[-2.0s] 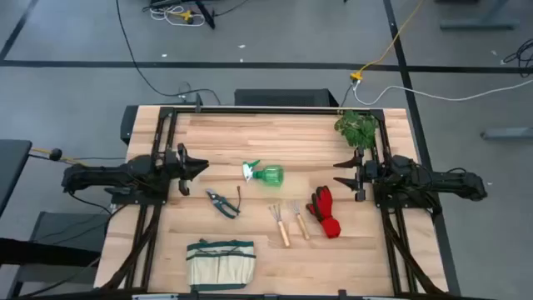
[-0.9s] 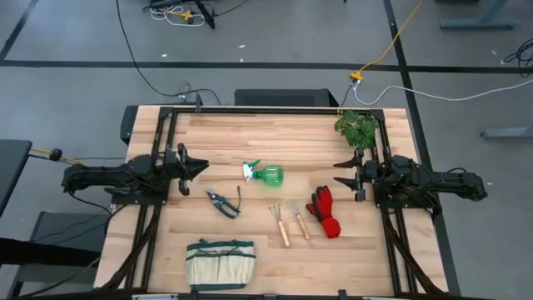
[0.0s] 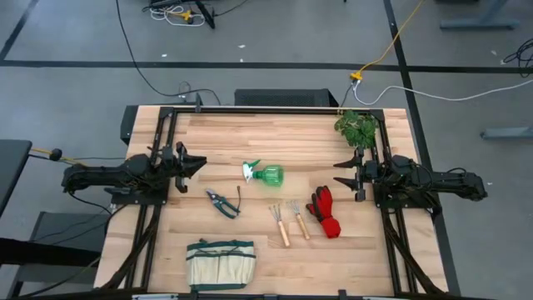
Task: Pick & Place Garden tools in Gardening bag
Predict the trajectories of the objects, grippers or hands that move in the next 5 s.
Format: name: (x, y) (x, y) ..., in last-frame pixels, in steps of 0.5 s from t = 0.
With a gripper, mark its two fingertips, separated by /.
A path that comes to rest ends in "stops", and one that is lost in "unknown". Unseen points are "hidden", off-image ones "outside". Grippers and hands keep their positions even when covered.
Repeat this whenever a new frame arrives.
cream and green gardening bag: (221, 265) (221, 265) (221, 265) (221, 265) (221, 265) (221, 265) (221, 266) (220, 268) (219, 272) (222, 273) (227, 254)
robot's left gripper: (207, 159)/(207, 162) (207, 170)/(207, 173) (211, 192)/(209, 199) (206, 223)/(204, 230) (204, 235)/(203, 242) (203, 239)/(202, 246) (204, 243)/(203, 249) (201, 247)/(200, 253) (198, 256)/(197, 261) (200, 261)/(200, 261) (208, 231)/(208, 231)

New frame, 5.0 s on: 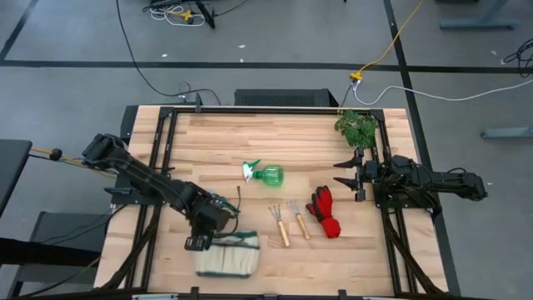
cream and green gardening bag: (227, 254) (242, 205) (243, 205) (244, 215) (247, 202) (253, 146) (265, 131) (278, 130) (292, 129) (288, 135) (279, 133)
robot's left gripper: (208, 231)/(208, 231) (220, 200)/(220, 200) (221, 201)/(221, 201) (220, 214)/(220, 214) (225, 194)/(225, 194) (233, 136)/(233, 136) (252, 112)/(252, 112) (271, 113)/(271, 113) (277, 113)/(277, 113) (271, 121)/(271, 121) (261, 119)/(261, 119)

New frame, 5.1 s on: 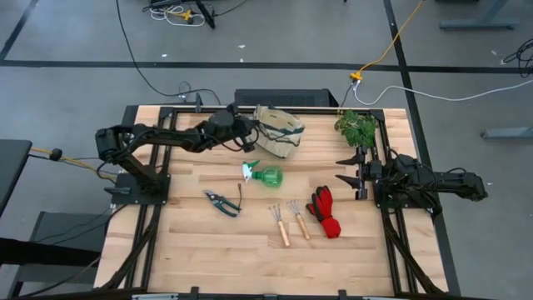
cream and green gardening bag: (277, 132) (270, 142) (274, 144) (275, 145) (276, 145) (275, 146) (276, 147) (276, 148) stops
robot's left gripper: (259, 123)/(259, 123) (255, 137)/(255, 137) (257, 142)/(257, 142) (258, 143)/(258, 143) (258, 144)/(258, 144) (259, 145)/(259, 146) (259, 146)/(259, 147) (259, 146)/(259, 147) (259, 147)/(259, 148) (259, 147)/(259, 148) (260, 151)/(261, 152)
robot's right gripper: (335, 175)/(336, 163) (335, 165)/(337, 154) (328, 159)/(331, 149) (303, 143)/(309, 133) (292, 128)/(300, 119) (289, 135)/(296, 126) (290, 141)/(297, 132) (291, 142)/(298, 134) (287, 143)/(292, 136) (290, 143)/(291, 142) (294, 139)/(294, 139)

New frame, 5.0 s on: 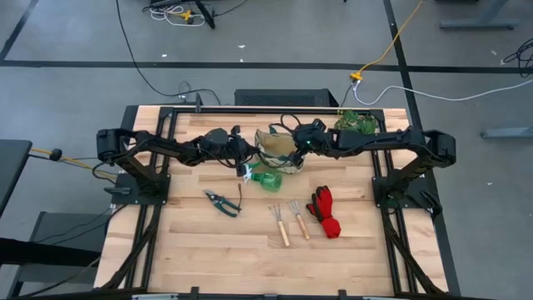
robot's left gripper: (260, 151)/(261, 152) (261, 160)/(261, 160) (262, 161)/(262, 162) (262, 158)/(262, 159) (262, 152)/(262, 157) (261, 148)/(263, 155) (262, 143)/(265, 151) (259, 140)/(261, 149) (251, 145)/(252, 154) stops
robot's right gripper: (294, 139)/(294, 139) (300, 131)/(300, 131) (303, 126)/(303, 126) (297, 127)/(298, 126) (294, 129)/(299, 124) (293, 127)/(298, 122) (293, 127)/(298, 121) (292, 142)/(296, 135) (304, 175)/(307, 168) (319, 208)/(322, 202) (329, 221)/(334, 215)

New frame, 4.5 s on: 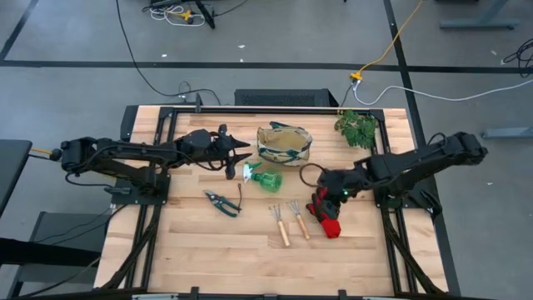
red and black glove: (324, 212) (324, 212) (324, 212) (324, 212) (324, 212) (324, 212) (323, 210) (312, 197) (297, 172) (301, 152) (304, 132)
robot's right gripper: (319, 208)/(322, 202) (329, 221)/(334, 215) (327, 225)/(333, 220) (325, 224)/(331, 219) (324, 227)/(329, 221) (325, 224)/(326, 224) (323, 220)/(323, 220) (317, 206)/(317, 206) (303, 183)/(303, 183) (298, 155)/(298, 155) (303, 139)/(303, 138)

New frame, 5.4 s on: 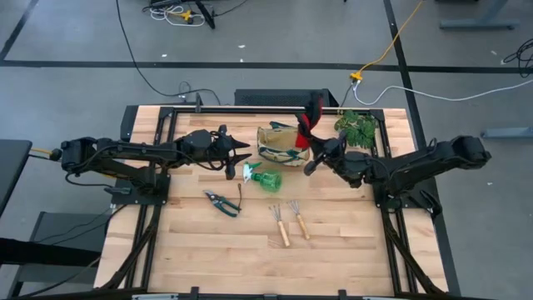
robot's left gripper: (250, 146)/(252, 155) (250, 146)/(252, 155) (250, 146)/(252, 155) (250, 146)/(252, 155) (254, 144)/(256, 152) (265, 137)/(267, 144) (280, 131)/(283, 137) (284, 120)/(286, 126) (286, 120)/(288, 127) (296, 123)/(297, 130) (296, 127)/(296, 128)

